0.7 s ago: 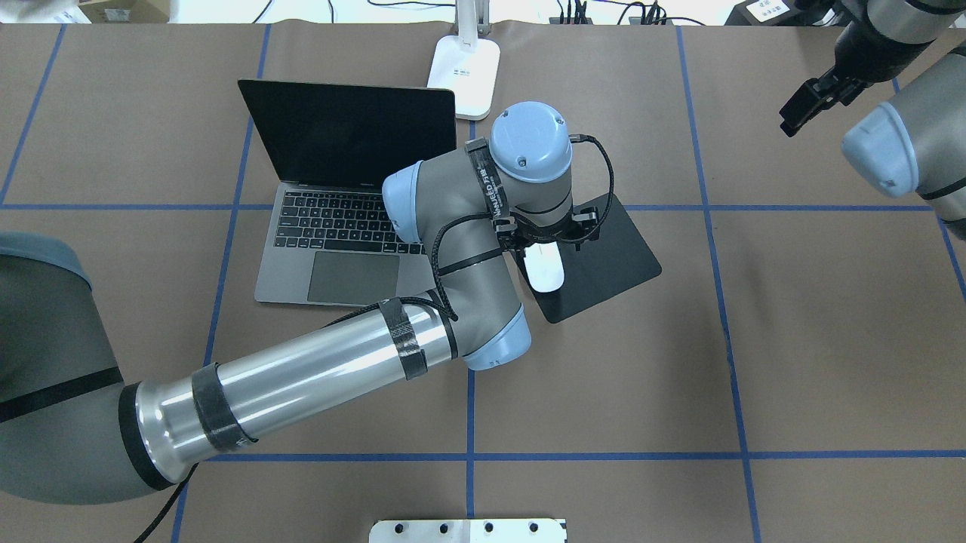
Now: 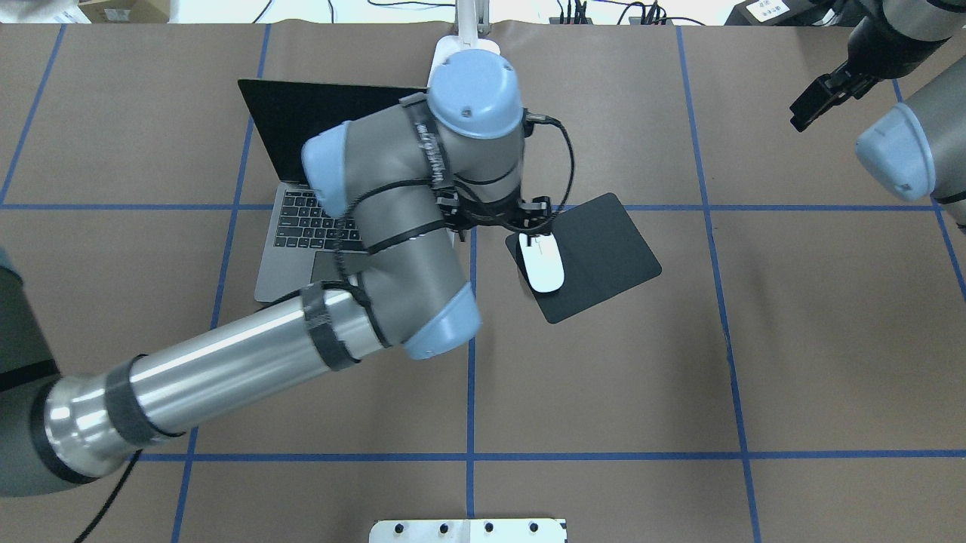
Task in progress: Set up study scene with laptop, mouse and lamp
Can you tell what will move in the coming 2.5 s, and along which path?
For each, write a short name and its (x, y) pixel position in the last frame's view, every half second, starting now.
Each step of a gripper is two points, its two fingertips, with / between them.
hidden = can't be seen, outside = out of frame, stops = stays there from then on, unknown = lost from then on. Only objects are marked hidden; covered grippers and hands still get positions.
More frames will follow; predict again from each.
robot's left gripper: (464, 234)/(523, 238) (280, 185)/(339, 205) (71, 121)/(125, 149) outside outside outside
robot's right gripper: (800, 125)/(853, 94) (822, 124)/(877, 93) (873, 151)/(927, 122) outside outside outside

